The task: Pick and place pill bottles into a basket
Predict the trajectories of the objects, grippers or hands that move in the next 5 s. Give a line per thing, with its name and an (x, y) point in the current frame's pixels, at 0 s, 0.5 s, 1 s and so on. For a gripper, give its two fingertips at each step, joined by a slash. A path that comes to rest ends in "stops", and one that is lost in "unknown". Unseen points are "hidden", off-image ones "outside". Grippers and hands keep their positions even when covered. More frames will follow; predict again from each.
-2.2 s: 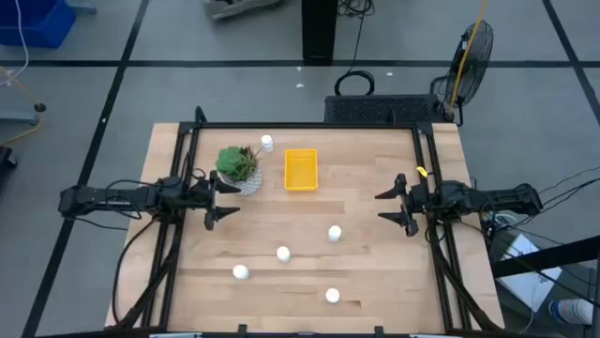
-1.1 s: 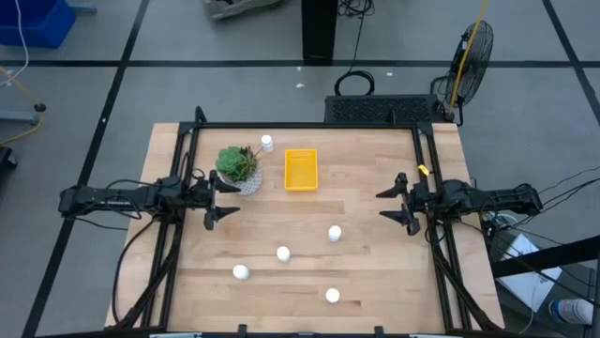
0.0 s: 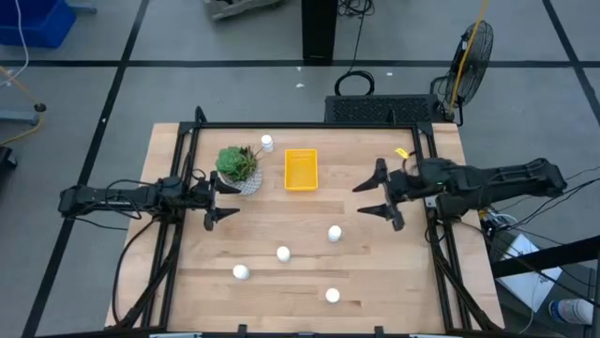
white pill bottle: (335, 234) (335, 234) (335, 234) (335, 234) (335, 234) (335, 234) (335, 234) (335, 234) (334, 234) (322, 207) (319, 169)
robot's right gripper: (358, 207)/(354, 190) (337, 222)/(334, 207) (340, 223)/(338, 208) (333, 231)/(330, 215) (332, 236)/(330, 219) (332, 238)/(330, 222) (333, 239)/(331, 223) (331, 240)/(329, 225) (330, 236)/(329, 227) (319, 210)/(318, 200) (317, 167)/(318, 159)

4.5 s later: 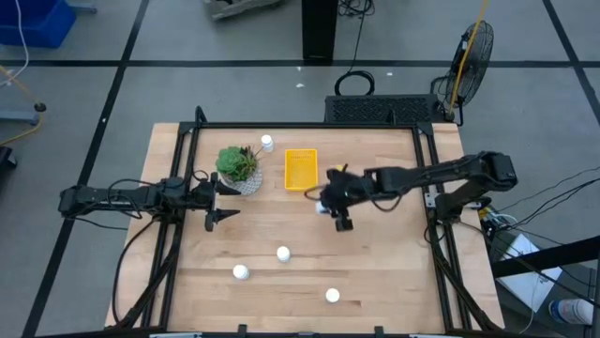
white pill bottle: (322, 207) (319, 169) (312, 166) (308, 177) (307, 179) (310, 179) stops
robot's right gripper: (319, 210)/(318, 200) (317, 167)/(318, 159) (308, 166)/(308, 158) (304, 180)/(303, 172) (302, 182)/(302, 173) (305, 182)/(305, 173) (308, 184)/(308, 176) (307, 184)/(306, 172) (316, 203)/(315, 187) (323, 255)/(322, 239) (329, 284)/(329, 266)

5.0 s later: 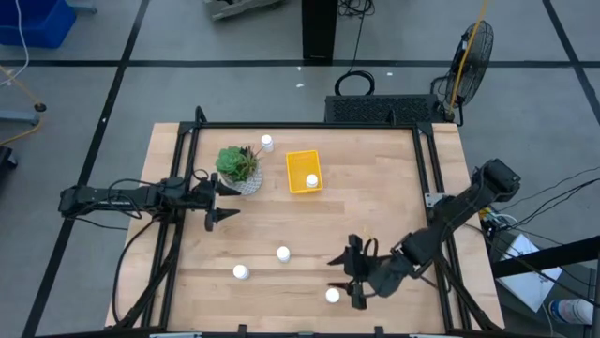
robot's right gripper: (329, 284)/(329, 266) (328, 299)/(329, 282) (330, 300)/(329, 282) (330, 300)/(329, 283) (331, 315)/(329, 296) (330, 305)/(329, 287) (332, 304)/(331, 287) (331, 306)/(331, 289) (328, 306)/(327, 294) (331, 306)/(330, 292) (330, 300)/(329, 289)

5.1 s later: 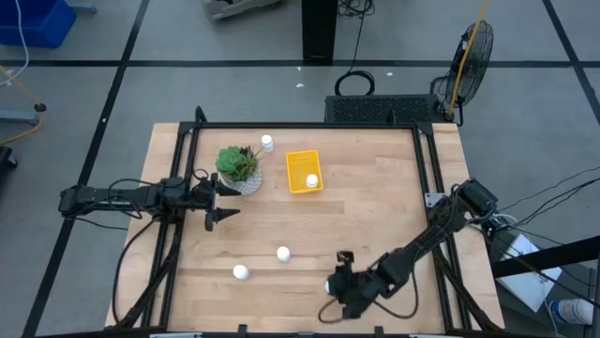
white pill bottle: (332, 286) (317, 238) (313, 186) (314, 163) (313, 160) (310, 165) (310, 168) stops
robot's right gripper: (328, 294)/(328, 283) (314, 242)/(315, 231) (308, 184)/(309, 175) (310, 161)/(312, 152) (309, 160)/(310, 151) (306, 165)/(307, 157) (305, 169)/(306, 161) (305, 171)/(306, 163) (305, 172)/(306, 161) (302, 168)/(303, 157) (297, 229)/(296, 215)

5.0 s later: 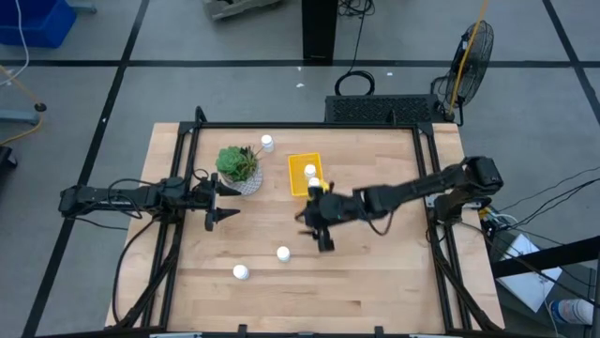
robot's right gripper: (297, 229)/(296, 215) (307, 249)/(305, 235) (317, 272)/(315, 257) (351, 245)/(349, 231) (371, 228)/(369, 214) (372, 226)/(371, 214) (372, 227)/(371, 215) (382, 220)/(380, 207) (388, 215)/(386, 203) (388, 214)/(386, 201) (384, 217)/(382, 205)

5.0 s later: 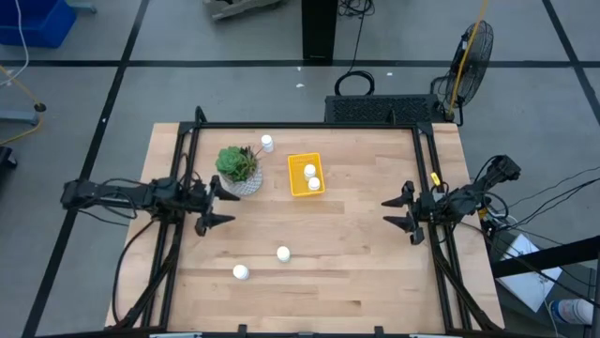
robot's left gripper: (241, 200)/(235, 218) (248, 185)/(248, 207) (254, 168)/(259, 190) (244, 125)/(251, 145) (247, 95)/(254, 113) (258, 110)/(263, 125) (254, 119)/(259, 133) (262, 121)/(266, 136) (258, 131)/(262, 145) (265, 128)/(270, 141) (265, 128)/(270, 142)

